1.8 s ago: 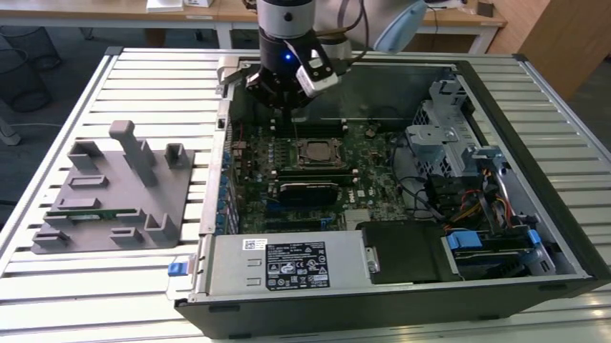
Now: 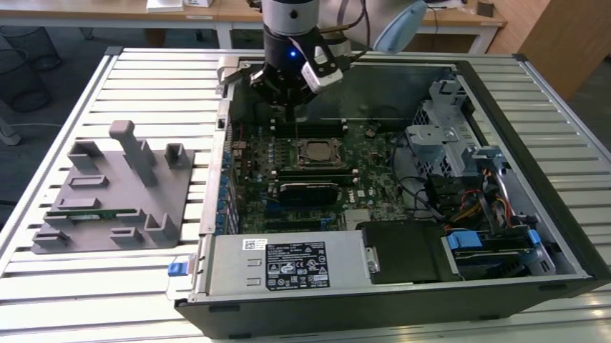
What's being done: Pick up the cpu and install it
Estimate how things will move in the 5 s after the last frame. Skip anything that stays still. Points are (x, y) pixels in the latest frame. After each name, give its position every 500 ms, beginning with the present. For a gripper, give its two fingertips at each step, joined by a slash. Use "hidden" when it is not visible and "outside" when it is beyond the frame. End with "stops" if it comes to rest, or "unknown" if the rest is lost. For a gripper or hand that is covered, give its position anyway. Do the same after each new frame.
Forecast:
metal CPU socket lever: (296, 128) (300, 129) (305, 129) (309, 130) (313, 131) stops
gripper: (289, 125)/(289, 125) (292, 125)/(292, 125) (294, 125)/(293, 125) (295, 125)/(294, 125) (296, 125)/(295, 125) (296, 125)/(296, 125) (297, 125)/(297, 125) (297, 125)/(297, 125) (298, 125)/(298, 125) (303, 124)/(303, 124) (304, 123)/(304, 123)

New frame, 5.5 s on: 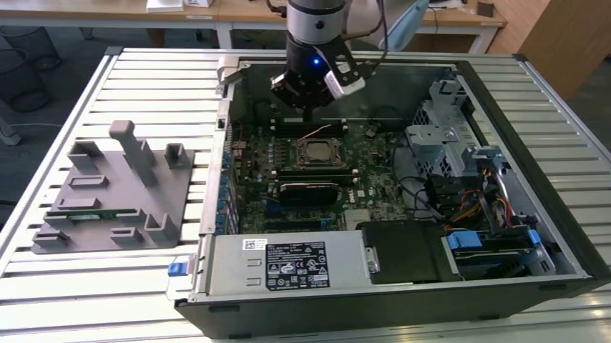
gripper: (306, 125)/(305, 125) (313, 127)/(312, 127) (315, 130)/(315, 130) (316, 131)/(315, 131) (317, 131)/(316, 131) (317, 132)/(317, 132) (317, 132)/(317, 132) (319, 133)/(319, 133) (321, 134)/(320, 134) stops

